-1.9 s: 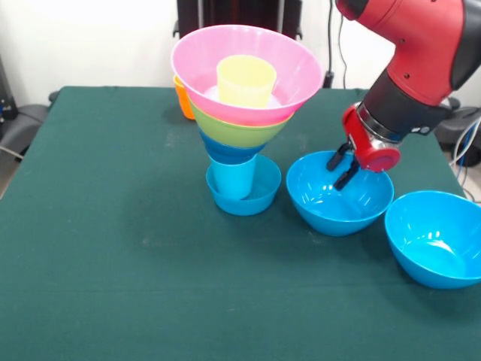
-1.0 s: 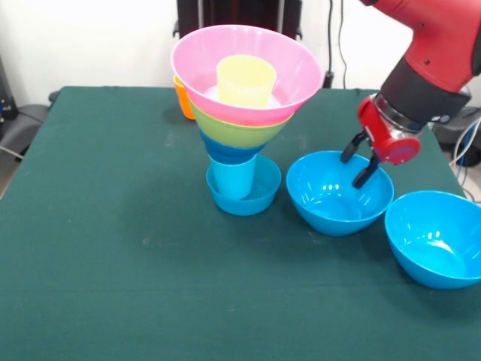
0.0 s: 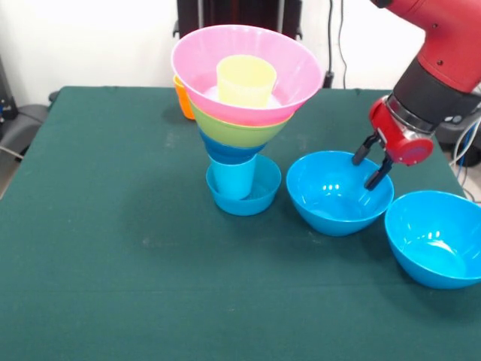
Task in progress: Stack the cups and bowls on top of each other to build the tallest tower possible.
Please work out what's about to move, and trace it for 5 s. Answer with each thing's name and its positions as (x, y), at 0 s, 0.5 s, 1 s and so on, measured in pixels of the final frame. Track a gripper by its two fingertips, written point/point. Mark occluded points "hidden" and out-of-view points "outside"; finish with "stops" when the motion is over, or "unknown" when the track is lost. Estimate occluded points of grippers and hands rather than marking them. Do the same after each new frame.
gripper: (365, 186)/(356, 168) (362, 188)/(354, 170) (363, 188)/(354, 170) (355, 182)/(346, 162) (346, 193)/(337, 170) (375, 206)/(360, 183) (383, 222)/(366, 199) (366, 235)/(351, 211) (354, 242)/(341, 219) (349, 242)/(341, 226) (349, 229)/(349, 229)

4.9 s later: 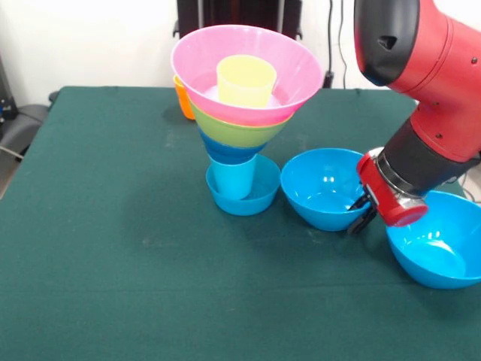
large blue bowl: (333, 189) (353, 187) (363, 168) (375, 114) (394, 51) (393, 20) (387, 4) hidden (316, 0) (274, 2) (254, 3)
gripper: (349, 229)/(349, 229) (366, 222)/(366, 222) (377, 205)/(377, 205) (384, 131)/(384, 131) (404, 79)/(404, 79) (402, 59)/(402, 59) (392, 3)/(392, 3) outside outside outside outside

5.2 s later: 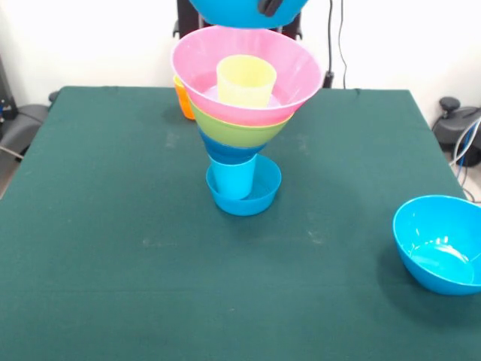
large blue bowl: (249, 4) (251, 7) (254, 13) (254, 30) (252, 42) (250, 46) (247, 48) (245, 54) (244, 59) (244, 44) (244, 33)
gripper: (259, 7)/(259, 7) (264, 24)/(264, 24) (270, 32)/(270, 32) (277, 57)/(277, 57) (276, 67)/(276, 67) (272, 75)/(272, 75) (269, 78)/(269, 78) (267, 88)/(267, 88) (266, 95)/(266, 95) (265, 77)/(265, 77) (266, 67)/(266, 67)

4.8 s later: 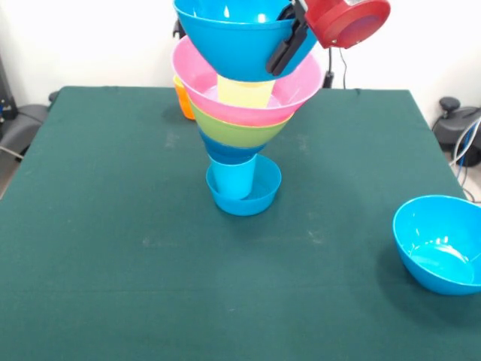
large blue bowl: (246, 32) (240, 36) (233, 34) (230, 32) (228, 34) (224, 38) (223, 38) (233, 33) (239, 29) (237, 38) (235, 42)
gripper: (267, 68)/(267, 68) (261, 73)/(261, 73) (251, 74)/(251, 74) (249, 69)/(249, 69) (247, 68)/(247, 68) (241, 75)/(241, 75) (241, 76)/(241, 76) (249, 72)/(249, 72) (258, 63)/(258, 63) (254, 71)/(254, 71) (252, 78)/(252, 78)

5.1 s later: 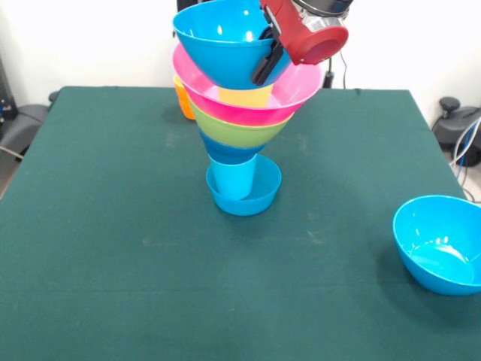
large blue bowl: (235, 43) (234, 43) (234, 43) (234, 43) (231, 40) (228, 34) (227, 34) (231, 35) (230, 34) (228, 34) (223, 37)
gripper: (252, 78)/(252, 78) (251, 79)/(251, 79) (252, 79)/(252, 79) (251, 78)/(251, 78) (248, 76)/(248, 76) (242, 69)/(242, 69) (243, 71)/(243, 71) (248, 69)/(248, 69) (247, 68)/(247, 68) (244, 68)/(244, 68) (240, 71)/(240, 71)

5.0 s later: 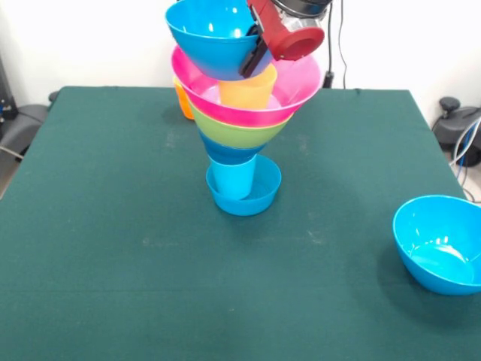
large blue bowl: (223, 37) (230, 39) (232, 43) (225, 47) (225, 47) (226, 47) (234, 34) (234, 26) stops
gripper: (240, 70)/(240, 70) (244, 72)/(244, 72) (248, 74)/(248, 74) (247, 83)/(247, 83) (246, 84)/(246, 84) (246, 84)/(246, 84) (248, 76)/(248, 76) (248, 63)/(248, 63) stops

